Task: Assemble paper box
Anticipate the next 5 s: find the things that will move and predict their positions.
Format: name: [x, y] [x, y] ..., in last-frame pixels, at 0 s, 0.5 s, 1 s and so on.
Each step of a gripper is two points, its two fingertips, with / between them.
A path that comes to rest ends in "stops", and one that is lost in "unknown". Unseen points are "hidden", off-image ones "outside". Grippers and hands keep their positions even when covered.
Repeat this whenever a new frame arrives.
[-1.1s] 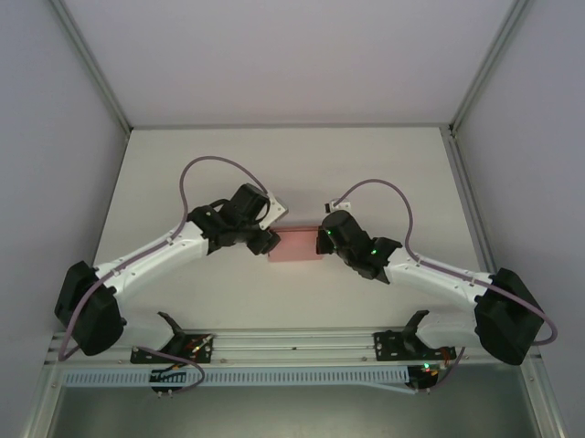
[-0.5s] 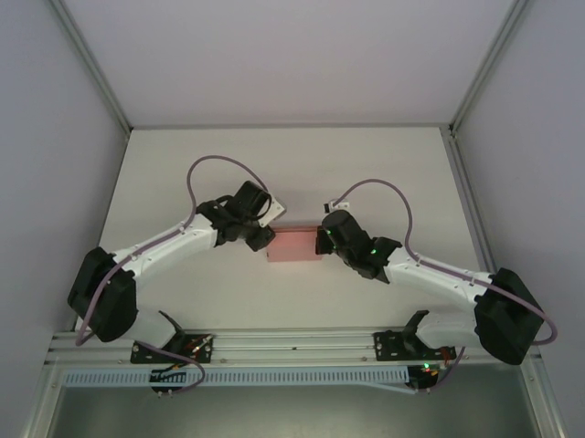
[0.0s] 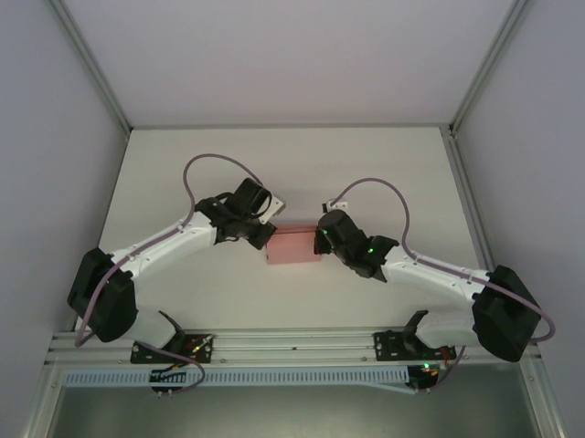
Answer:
pink paper box: [293, 245] [292, 246] [296, 249] [297, 253] [299, 257] stops
robot's left gripper: [268, 230]/[268, 230] [269, 230]/[269, 230] [272, 235]/[272, 235] [269, 241]/[269, 241] [272, 244]/[272, 244] [274, 244]/[274, 244] [261, 249]/[286, 260] [253, 239]/[284, 244] [262, 245]/[274, 245] [269, 246]/[269, 246] [267, 246]/[277, 248]
robot's right gripper: [319, 230]/[319, 230] [318, 235]/[318, 235] [322, 237]/[322, 237] [318, 240]/[320, 239] [302, 240]/[327, 239] [325, 236]/[344, 242] [320, 246]/[334, 251] [320, 246]/[332, 250] [319, 245]/[330, 247] [318, 244]/[322, 244] [319, 248]/[328, 247]

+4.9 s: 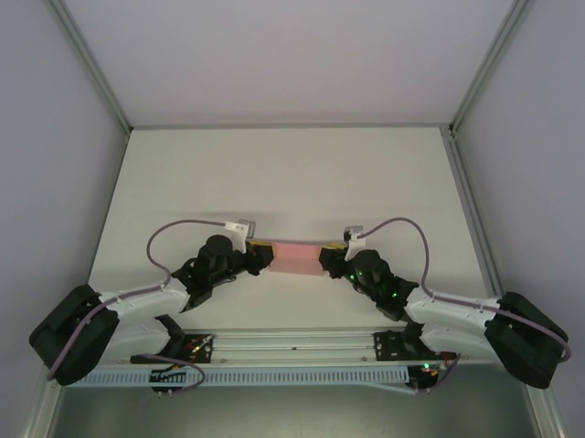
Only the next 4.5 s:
pink paper box: [296, 258] [292, 262] [292, 262] [294, 256] [298, 243] [301, 224] stops
robot's left gripper: [269, 245]/[275, 246] [248, 223]/[278, 225] [196, 203]/[227, 195] [193, 204]/[225, 196] [193, 202]/[225, 195] [190, 201]/[222, 194] [190, 201]/[221, 194] [183, 195]/[216, 188] [162, 203]/[196, 197] [155, 210]/[188, 204]
robot's right gripper: [320, 248]/[326, 247] [314, 244]/[342, 241] [287, 264]/[302, 233] [293, 271]/[293, 247] [294, 252]/[294, 238] [302, 223]/[302, 212] [300, 234]/[303, 206] [299, 232]/[308, 197] [388, 202]/[423, 202] [396, 204]/[428, 209]

